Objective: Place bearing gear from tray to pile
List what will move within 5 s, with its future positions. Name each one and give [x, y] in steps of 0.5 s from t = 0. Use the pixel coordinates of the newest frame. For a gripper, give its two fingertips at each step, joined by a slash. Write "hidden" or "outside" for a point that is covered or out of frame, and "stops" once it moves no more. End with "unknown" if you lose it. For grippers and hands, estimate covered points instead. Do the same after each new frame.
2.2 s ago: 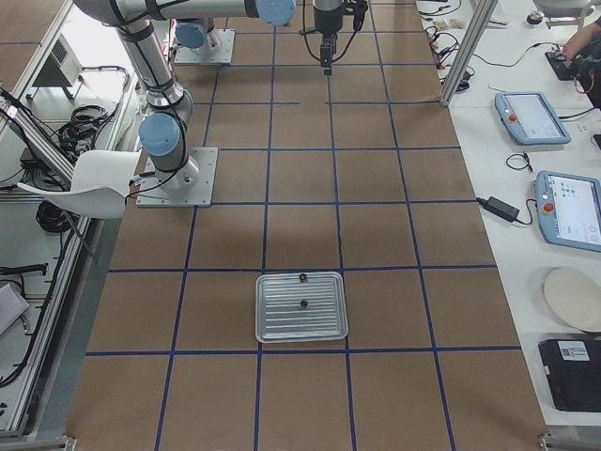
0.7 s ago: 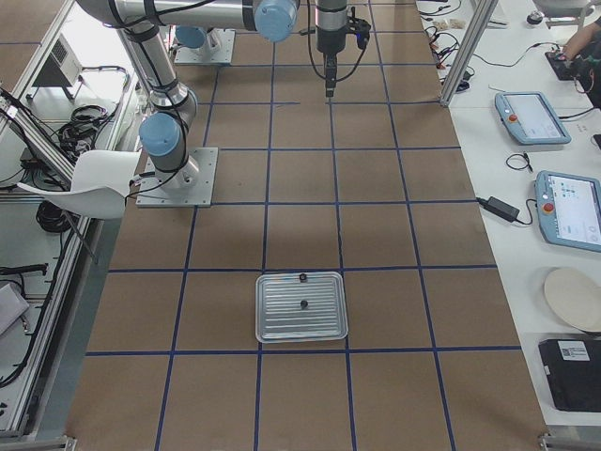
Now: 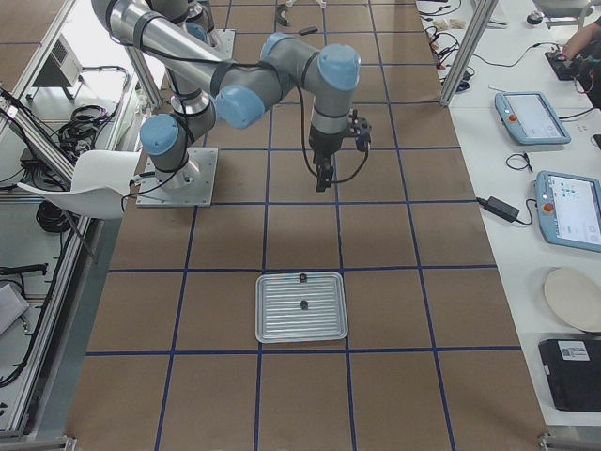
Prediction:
small black bearing gear: [304, 303] hidden hidden hidden hidden hidden hidden [313, 114] [319, 109] [325, 103] [327, 101]
robot's left gripper: outside outside outside outside outside outside outside outside outside/[319, 3] [319, 3]/[321, 15] [323, 6]/[326, 18]
robot's right gripper: [316, 185]/[320, 212] [306, 269]/[311, 299] [300, 292]/[305, 319] [300, 297]/[303, 316] [301, 303]/[302, 310] [304, 246]/[304, 253] [308, 155]/[307, 160] [319, 104]/[316, 108] [324, 94]/[322, 98] [327, 93]/[323, 100] [332, 86]/[326, 102]

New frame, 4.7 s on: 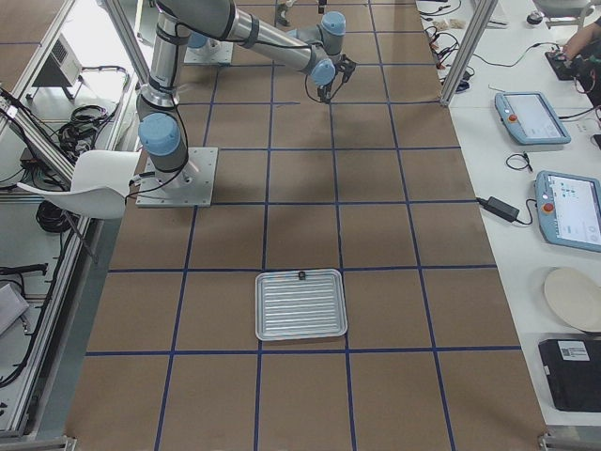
small black bearing gear: [327, 101] [327, 101] [327, 101] [327, 101] [327, 101] [327, 101] [329, 98] [331, 80] [328, 43] [326, 24] hidden
robot's left gripper: [319, 4]/[322, 15] [325, 12]/[328, 23] [331, 43]/[333, 56] [329, 78]/[328, 92] [328, 92]/[326, 105] [329, 95]/[328, 107] [329, 100]/[329, 104] [337, 73]/[337, 77] [331, 30]/[330, 34] [318, 21]/[318, 24] [310, 22]/[310, 24]
robot's right gripper: [330, 89]/[323, 101] [331, 91]/[327, 108] [318, 140]/[321, 164] [299, 220]/[315, 245] [294, 266]/[316, 284] [289, 269]/[312, 280] [290, 272]/[311, 277] [295, 274]/[307, 277] [299, 267]/[305, 269] [303, 208]/[308, 212] [319, 127]/[322, 132]

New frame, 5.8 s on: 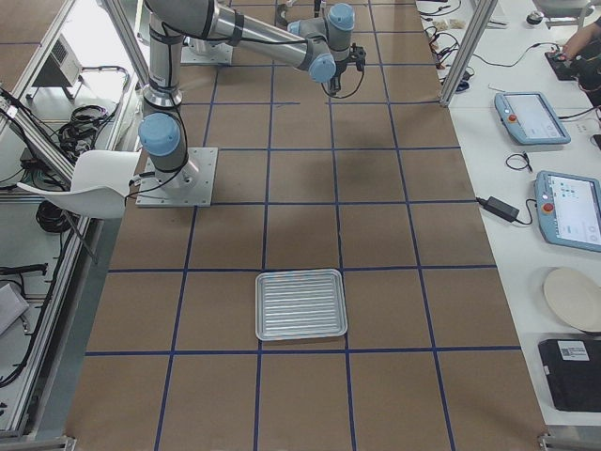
robot's left gripper: [318, 8]/[317, 17] [327, 2]/[326, 11] [332, 11]/[332, 21] [333, 42]/[335, 53] [332, 78]/[332, 90] [325, 93]/[326, 106] [327, 97]/[329, 110] [328, 103]/[329, 108] [337, 83]/[338, 86] [340, 35]/[340, 38] [330, 11]/[329, 13]
robot's right gripper: [332, 90]/[332, 94] [329, 91]/[329, 98] [338, 77]/[341, 96] [336, 83]/[337, 102] [334, 72]/[332, 91] [339, 61]/[336, 80] [340, 55]/[337, 74] stops

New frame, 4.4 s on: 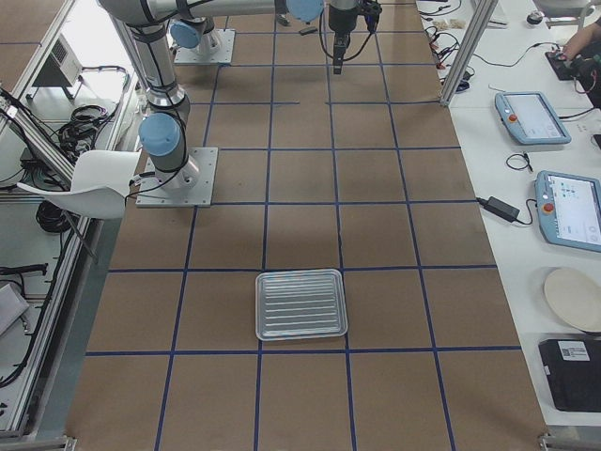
robot's left gripper: [340, 43]/[341, 46] [332, 14]/[332, 16] [320, 12]/[319, 14] [312, 17]/[312, 19] [314, 10]/[312, 17] [324, 0]/[322, 9] outside/[322, 3] outside outside stops

